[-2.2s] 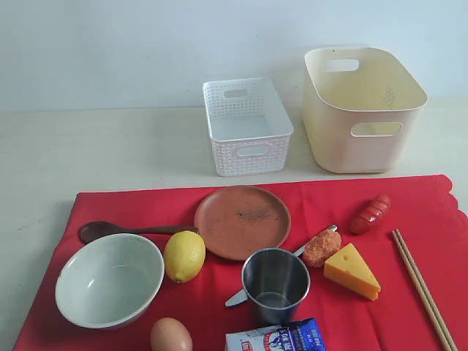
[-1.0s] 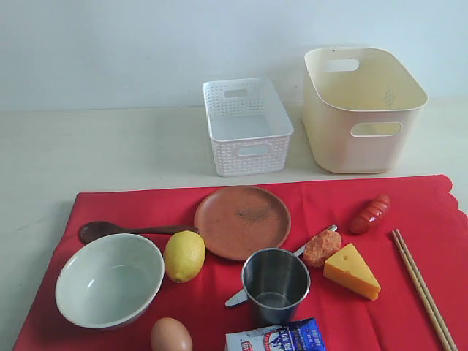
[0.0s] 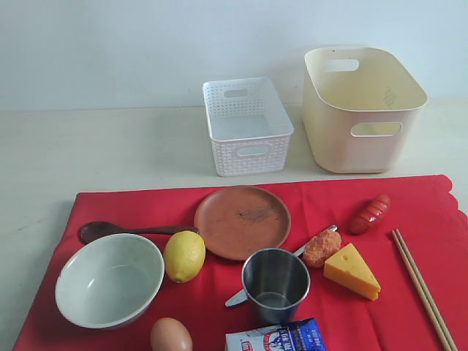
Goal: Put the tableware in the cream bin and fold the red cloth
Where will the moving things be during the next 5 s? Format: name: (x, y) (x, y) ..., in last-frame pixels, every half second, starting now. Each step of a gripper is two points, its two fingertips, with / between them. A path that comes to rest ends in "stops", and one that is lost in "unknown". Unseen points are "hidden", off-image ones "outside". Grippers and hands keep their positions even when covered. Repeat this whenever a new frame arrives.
robot's right gripper: outside outside outside outside outside outside outside outside outside (445, 154)/(445, 154) (388, 193)/(414, 193)

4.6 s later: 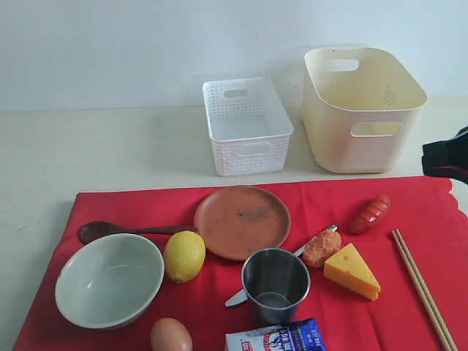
red sausage: (370, 214) (370, 214) (370, 214) (370, 214) (368, 214) (367, 190) (299, 121) (244, 72) (243, 103) (242, 134) (242, 146)
robot's right gripper: (426, 163)/(429, 163) (390, 202)/(417, 202) (372, 197)/(397, 199) (360, 201)/(393, 200) (347, 220)/(390, 225) (354, 210)/(377, 212) (290, 131)/(307, 132) (238, 87)/(253, 85) (237, 128)/(251, 124) (235, 137)/(256, 129) (231, 105)/(259, 95)

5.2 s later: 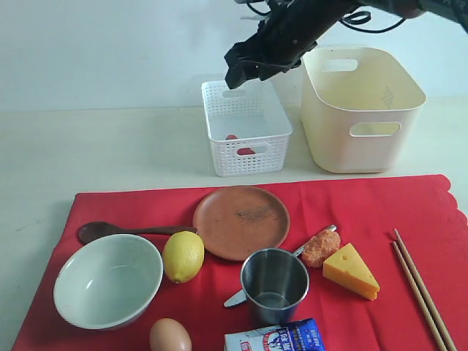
yellow cheese wedge: (351, 272) (351, 272) (351, 272) (351, 272) (351, 272) (351, 272) (351, 272) (351, 272) (350, 273) (349, 276) (367, 256)
robot's right gripper: (229, 84)/(259, 77) (236, 86)/(268, 83) (262, 101)/(294, 95) (306, 126)/(342, 116) (352, 188)/(393, 175) (363, 259)/(395, 234) (346, 280)/(375, 250) (342, 287)/(373, 261) (330, 277)/(356, 260) (330, 280)/(355, 264) (350, 260)/(376, 242)

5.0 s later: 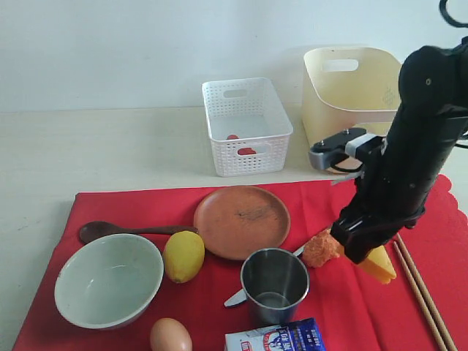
yellow cheese wedge: (367, 256) (324, 161) (282, 90) (248, 103) (245, 122) (251, 127) stops
robot's right gripper: (350, 260)/(376, 242) (310, 165)/(339, 153) (267, 78)/(296, 72) (234, 101)/(257, 93) (237, 126)/(258, 113) (245, 86)/(276, 73) (268, 97)/(300, 86) (292, 152)/(321, 137) (314, 208)/(329, 184) (331, 239)/(323, 211) (337, 250)/(331, 235)

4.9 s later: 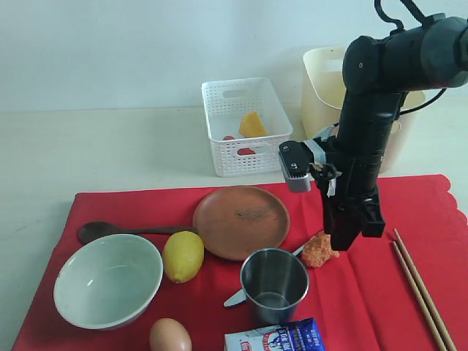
fried chicken piece: (322, 248) (322, 248) (322, 248) (321, 245) (322, 240) (320, 258) (318, 217) (283, 154) (261, 113) (236, 99) (233, 116)
robot's right gripper: (337, 249)/(330, 232) (354, 244)/(353, 243) (350, 269)/(346, 258) (334, 262)/(322, 224) (334, 273)/(322, 239) (337, 273)/(327, 246) (336, 236)/(328, 207) (289, 181)/(297, 155) (258, 116)/(278, 103) (237, 118)/(256, 109) (236, 135)/(254, 125)

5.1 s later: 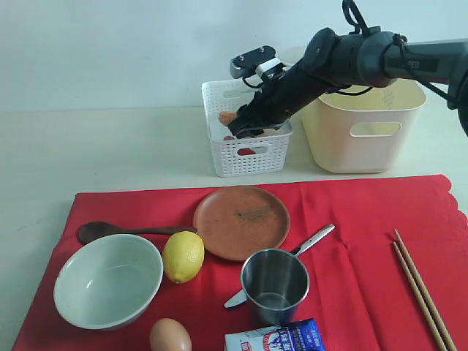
steel cup: (275, 286) (275, 286) (275, 286) (275, 286) (275, 286) (275, 286) (275, 286) (275, 286) (275, 286) (274, 282) (273, 276)
robot's right gripper: (235, 134)/(255, 124) (231, 116)/(257, 108) (217, 136)/(245, 136) (199, 145)/(228, 129) (273, 194)/(297, 161) outside/(292, 300) outside/(265, 334) outside/(261, 327) outside/(249, 325) outside/(252, 336) outside/(247, 334)

